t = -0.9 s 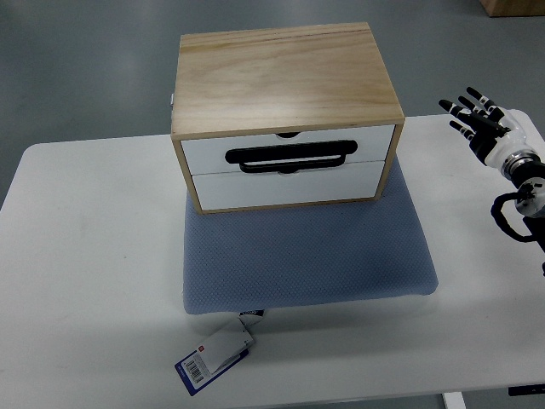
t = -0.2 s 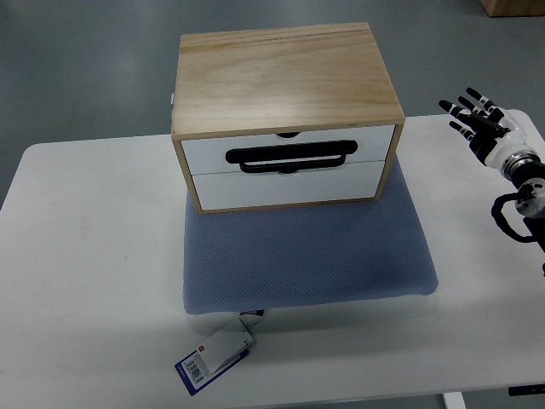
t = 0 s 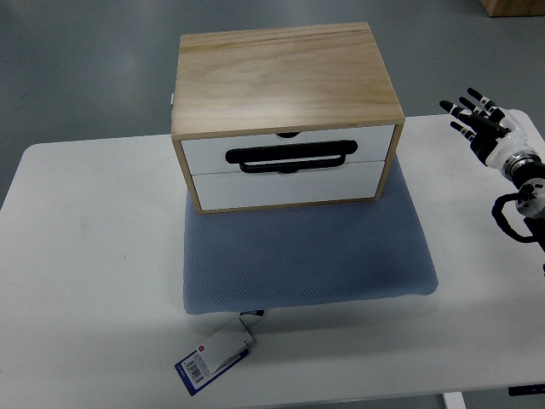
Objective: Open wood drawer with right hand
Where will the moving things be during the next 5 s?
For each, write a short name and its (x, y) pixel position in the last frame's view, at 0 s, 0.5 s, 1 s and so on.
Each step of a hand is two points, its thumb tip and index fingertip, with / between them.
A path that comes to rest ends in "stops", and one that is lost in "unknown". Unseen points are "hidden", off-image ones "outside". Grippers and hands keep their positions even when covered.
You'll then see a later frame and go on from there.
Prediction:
right robot hand: (441, 103)/(469, 89) (439, 102)/(468, 89) (459, 108)/(487, 96) (532, 26)/(543, 10) outside outside (305, 86)/(263, 18) (305, 158)/(256, 105) (300, 190)/(252, 142) (294, 195)/(252, 147) (297, 201)/(258, 153)

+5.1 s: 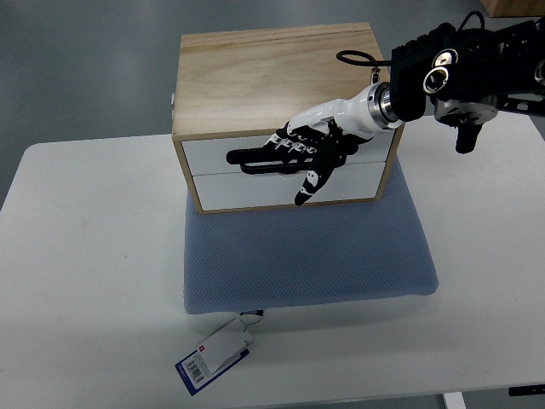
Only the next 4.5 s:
white-fronted wooden drawer with black handle: (289, 152) (289, 156) (291, 166) (294, 171) (295, 176) stops
right robot hand: (298, 203)/(260, 154) (301, 208)/(262, 158) (311, 225)/(265, 177) (320, 239)/(269, 196) (329, 243)/(270, 204) (337, 179)/(275, 130) (360, 100)/(307, 43) (398, 94)/(373, 52) (436, 88)/(440, 62) (459, 84)/(480, 67)

